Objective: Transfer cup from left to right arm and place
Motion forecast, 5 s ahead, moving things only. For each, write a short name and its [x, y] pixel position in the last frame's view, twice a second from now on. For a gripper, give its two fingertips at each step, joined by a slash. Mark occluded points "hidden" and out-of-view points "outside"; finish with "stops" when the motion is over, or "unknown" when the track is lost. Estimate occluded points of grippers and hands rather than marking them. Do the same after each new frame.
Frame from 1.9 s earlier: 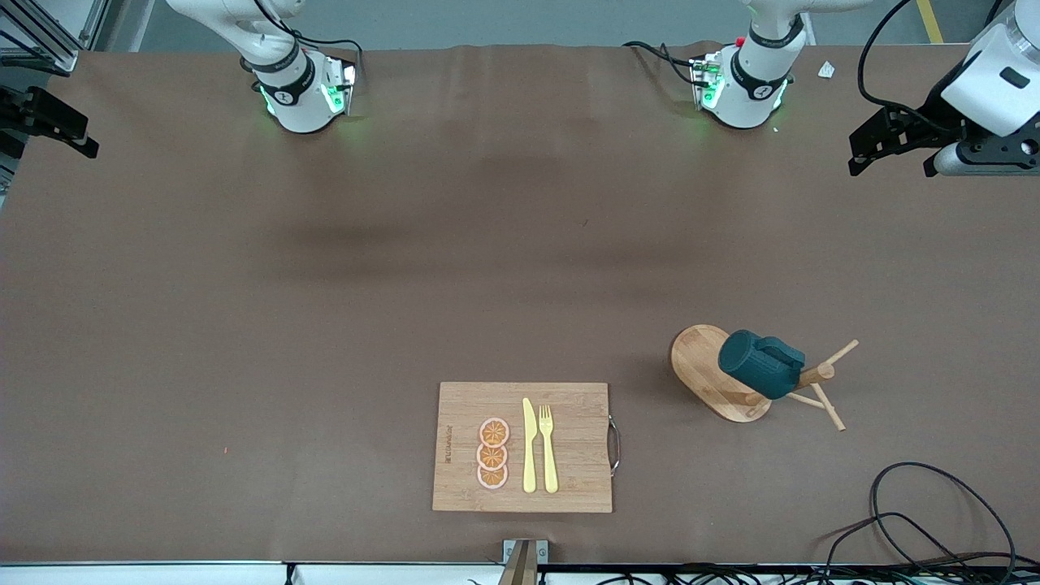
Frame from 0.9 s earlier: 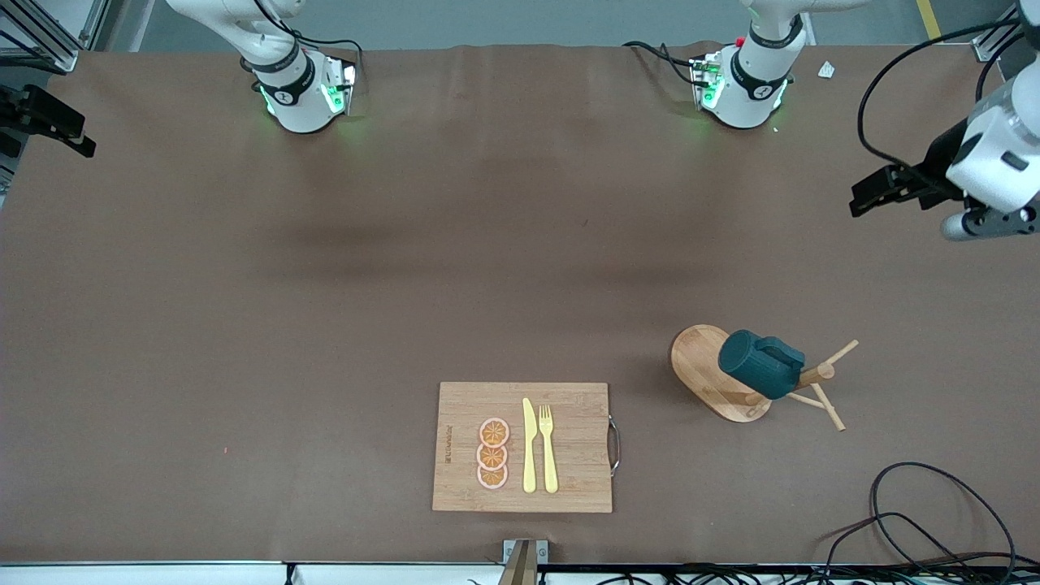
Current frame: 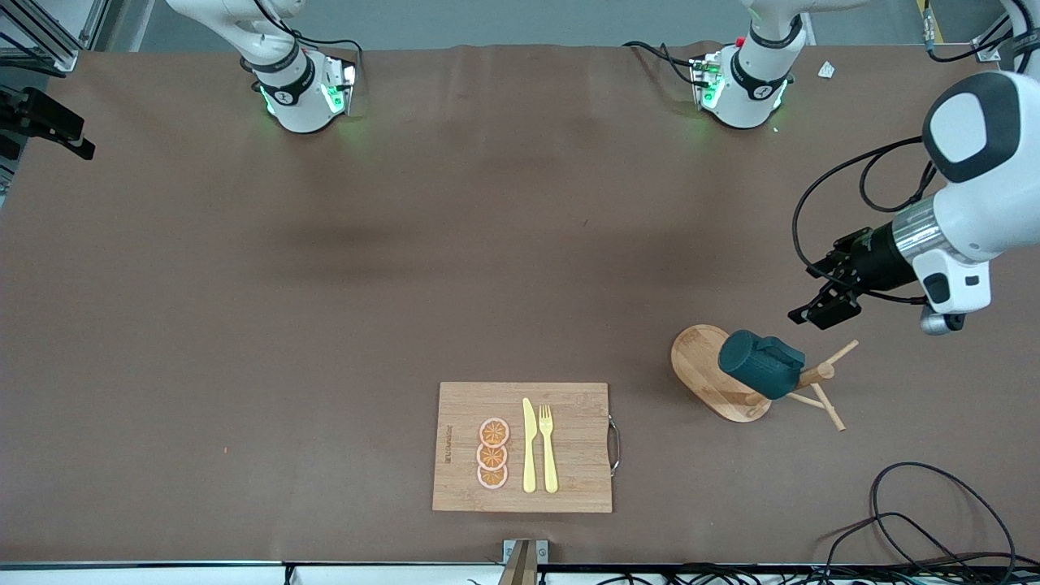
dark teal cup: [760, 362] [760, 362] [760, 362] [760, 362] [760, 361] [758, 360] [709, 342] [628, 321] [542, 314] [465, 304] [424, 283]
robot's left gripper: [793, 318]/[809, 276] [782, 349]/[787, 304] [772, 375]/[772, 330] [766, 381]/[765, 336] [760, 380]/[759, 340] [761, 382]/[759, 341] [716, 368]/[718, 325] [614, 334]/[629, 295] [519, 319]/[551, 295] [442, 295]/[483, 296] [406, 273]/[444, 286]
robot's right gripper: [21, 154]/[91, 154] [22, 155]/[92, 154] [21, 158]/[91, 157] [18, 169]/[89, 169] [24, 171]/[95, 170] [34, 170]/[104, 169] [33, 170]/[103, 168] [35, 167]/[104, 165] [35, 166]/[103, 163] [28, 165]/[98, 163] [46, 198]/[113, 195]

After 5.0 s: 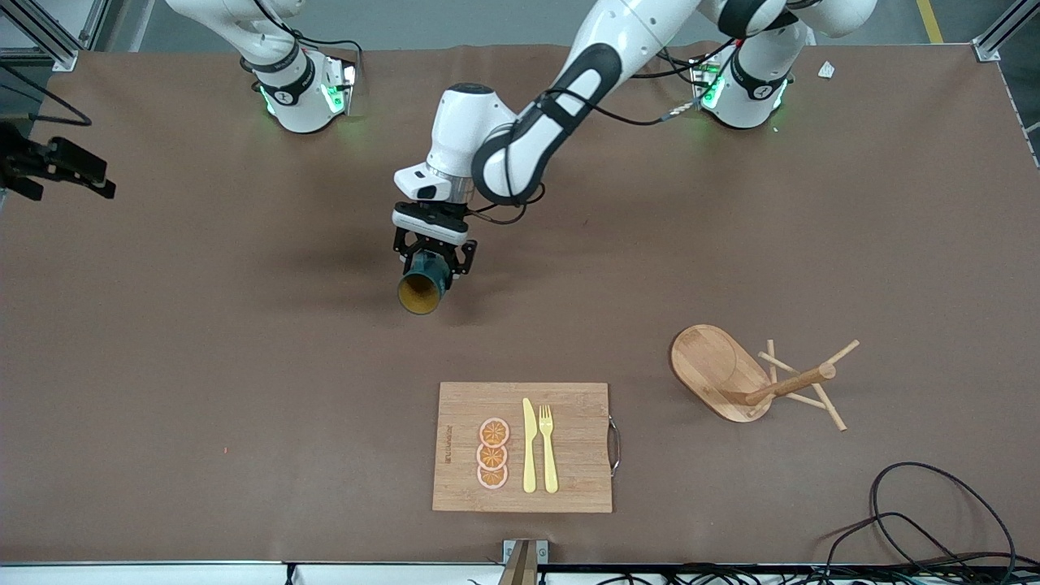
dark teal cup: [424, 284] [414, 269] [409, 257] [410, 251] [415, 247] [421, 245] [422, 245] [422, 245] [388, 254] [348, 263] [308, 272]
robot's left gripper: [407, 274]/[445, 286] [395, 264]/[429, 276] [393, 252]/[427, 261] [395, 248]/[430, 258] [406, 225]/[445, 231] [442, 213]/[482, 205] [473, 213]/[510, 192] [527, 269]/[563, 239] [586, 304]/[628, 270] [670, 313]/[724, 282] [805, 293]/[868, 268]
robot's right gripper: [44, 195]/[111, 192] [71, 261]/[130, 261] [117, 279]/[172, 287] [214, 285]/[261, 301] [286, 275]/[328, 290] [328, 256]/[371, 266] [349, 240]/[390, 252] [378, 230]/[414, 243] [394, 236]/[400, 238] [377, 250]/[378, 250] [289, 279]/[291, 278]

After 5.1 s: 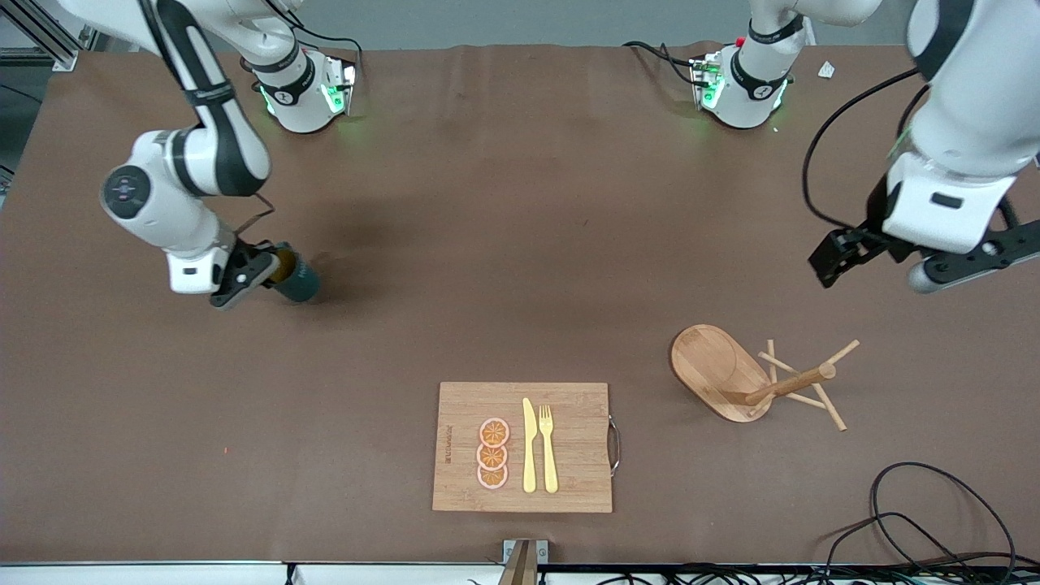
dark teal cup: [289, 275] [242, 282] [221, 291] [232, 296] stops
robot's left gripper: [825, 282]/[890, 259] [890, 233]/[959, 219] [885, 208]/[957, 202] [863, 177]/[933, 173] [864, 182]/[935, 179] stops
robot's right gripper: [268, 284]/[269, 283] [221, 296]/[223, 295] [209, 305]/[209, 303] [217, 311]/[217, 309] [234, 312]/[233, 310] [227, 326]/[222, 303] [189, 326]/[202, 281] [152, 314]/[192, 276] [123, 293]/[179, 277] [101, 269]/[161, 265] [80, 229]/[139, 232]

